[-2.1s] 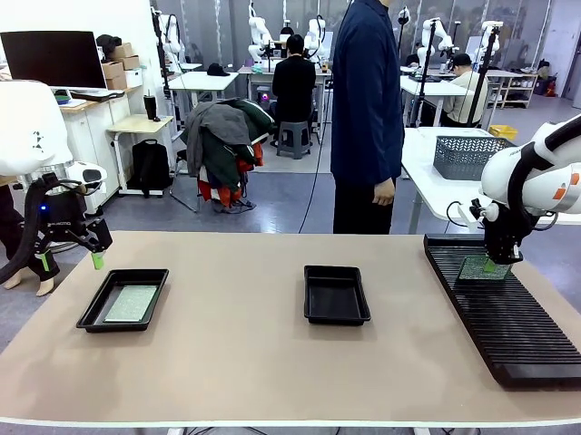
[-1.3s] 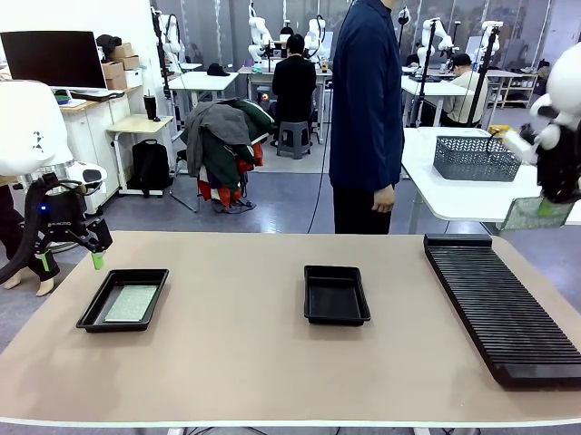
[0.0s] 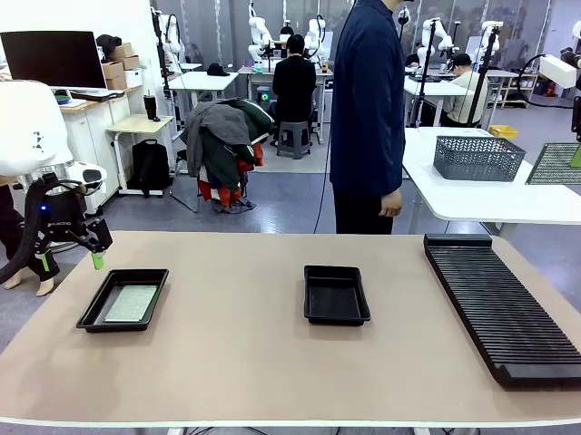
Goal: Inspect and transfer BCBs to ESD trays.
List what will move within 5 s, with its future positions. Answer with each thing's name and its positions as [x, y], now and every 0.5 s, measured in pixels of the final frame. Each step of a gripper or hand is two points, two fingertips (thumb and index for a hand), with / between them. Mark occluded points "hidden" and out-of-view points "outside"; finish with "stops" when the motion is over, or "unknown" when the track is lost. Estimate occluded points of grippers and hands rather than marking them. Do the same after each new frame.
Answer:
green circuit board: [561, 163] [560, 164] [536, 181] [477, 201] [410, 221] [360, 241] [343, 258] [338, 269] [333, 281] [330, 289] [330, 289]
human hand: [399, 211]/[394, 216] [397, 213]/[392, 217] [395, 212]/[390, 217] [395, 211]/[389, 216] [395, 210]/[389, 215] [396, 210]/[391, 214] [398, 209]/[392, 214] [397, 207]/[392, 211] [397, 204]/[391, 209] [396, 200]/[390, 205] [393, 195]/[388, 200]
robot's right gripper: [574, 165]/[575, 165] [574, 165]/[574, 165] [543, 185]/[543, 185] [477, 199]/[477, 198] [403, 219]/[402, 219] [358, 239]/[357, 238] [339, 264]/[338, 264] [331, 280]/[331, 280] [327, 287]/[326, 287] stops

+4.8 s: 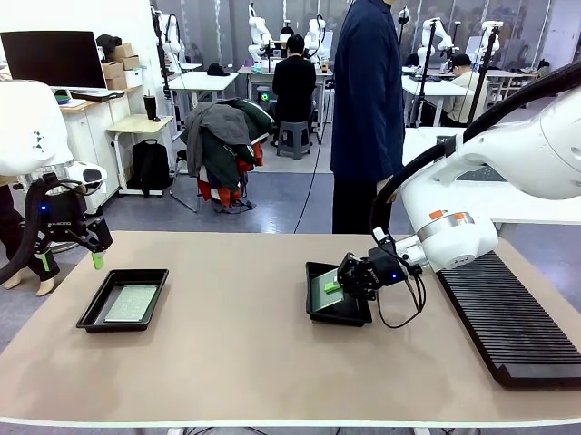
green circuit board: [330, 289] [330, 289] [330, 291] [331, 293] [331, 295] [336, 295] [339, 299] stops
human hand: [394, 197]/[389, 201] [392, 194]/[386, 198] [389, 193]/[384, 198] [387, 194]/[381, 199] [384, 195]/[379, 199] [382, 195]/[377, 200] [382, 196]/[377, 201] [386, 198]/[381, 203] [393, 201]/[388, 206] [397, 206]/[392, 210] [399, 210]/[393, 214]
robot's right gripper: [326, 291]/[326, 290] [327, 291]/[326, 290] [327, 291]/[326, 290] [327, 294]/[322, 288] [334, 297]/[321, 284] [348, 297]/[322, 275] [358, 293]/[326, 274] [374, 281]/[338, 267] [390, 272]/[350, 260] stops

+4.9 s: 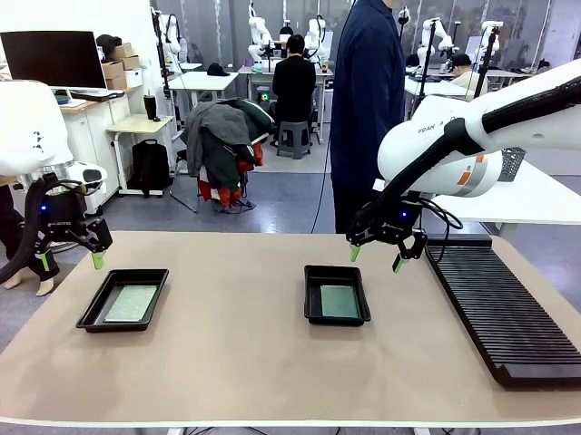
human hand: [399, 209]/[393, 214] [399, 210]/[393, 215] [399, 211]/[394, 215] [399, 211]/[394, 216] [399, 211]/[394, 215] [399, 210]/[393, 214] [396, 207]/[391, 211] [394, 202]/[389, 207] [397, 198]/[391, 203] stops
robot's left gripper: [97, 268]/[53, 268] [97, 268]/[53, 268] [97, 268]/[53, 268] [101, 263]/[58, 263] [163, 239]/[121, 239] [239, 234]/[199, 234] [291, 244]/[252, 244] [314, 267]/[276, 266] [322, 284]/[285, 282] [322, 291]/[286, 290] [318, 294]/[291, 293]
robot's right gripper: [393, 270]/[354, 259] [393, 270]/[354, 259] [393, 270]/[354, 259] [394, 270]/[355, 258] [418, 269]/[381, 250] [440, 272]/[408, 252] [458, 274]/[428, 254] stops

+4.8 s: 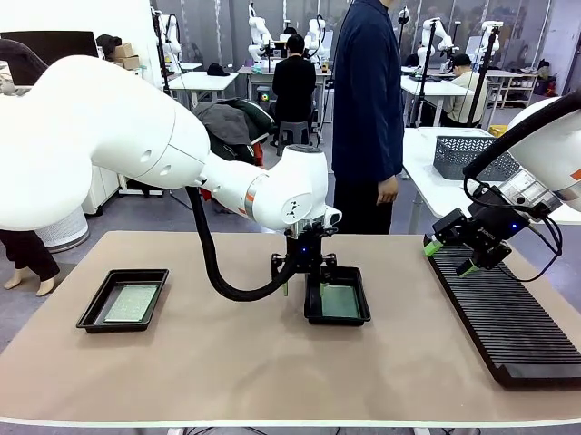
green circuit board: [340, 302] [339, 302] [339, 302] [339, 302] [336, 302] [336, 302] [334, 300] [331, 298] [328, 295] [299, 297] [267, 299]
black plastic tray: [336, 295] [336, 295] [335, 295] [335, 295] [333, 295] [333, 295] [331, 294] [328, 291] [325, 289] [297, 290] [263, 293]
human hand: [395, 198]/[389, 202] [394, 197]/[388, 201] [392, 196]/[387, 200] [391, 195]/[386, 199] [391, 194]/[385, 199] [388, 195]/[383, 199] [389, 196]/[383, 200] [391, 197]/[385, 202] [392, 198]/[387, 203] [394, 203]/[389, 208] [397, 209]/[391, 214]
robot's left gripper: [320, 293]/[289, 292] [316, 294]/[294, 294] [312, 295]/[299, 294] [307, 295]/[304, 295] [307, 294]/[305, 294] [307, 294]/[305, 294] [308, 293]/[307, 293] [310, 292]/[308, 292] [301, 288]/[300, 289] [280, 286]/[278, 286] [239, 292]/[238, 292]

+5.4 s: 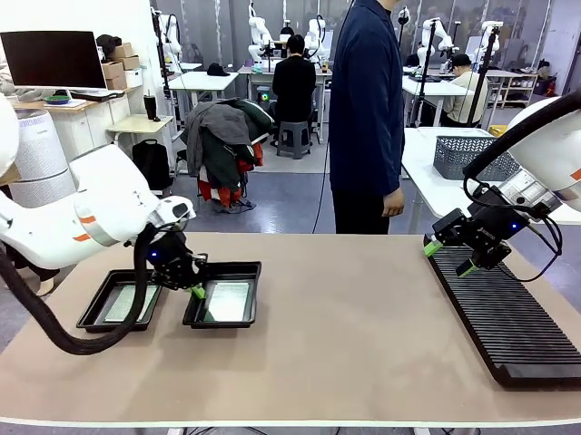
green circuit board: [227, 302] [213, 302] [203, 306] stops
black plastic tray: [223, 295] [210, 295] [201, 300] stops
robot's left gripper: [202, 295]/[201, 296] [188, 296]/[186, 297] [178, 300]/[177, 300] [178, 299]/[177, 299] [179, 301]/[178, 302] [180, 302]/[179, 302] [188, 300]/[173, 304] [191, 294]/[161, 300] [189, 276]/[150, 279] [176, 268]/[133, 267] [174, 261]/[129, 259]

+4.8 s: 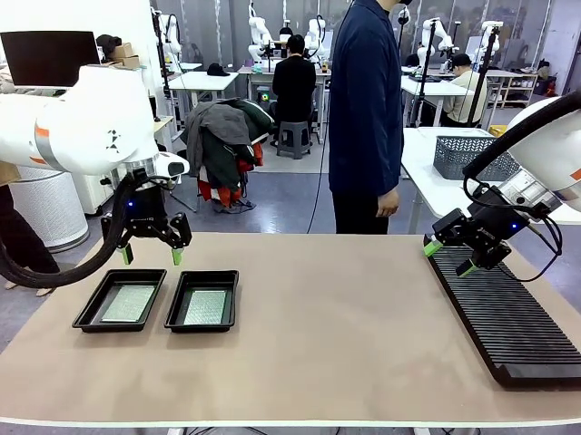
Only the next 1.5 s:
human hand: [396, 210]/[390, 215] [396, 210]/[390, 215] [400, 203]/[392, 208] [400, 197]/[393, 202]

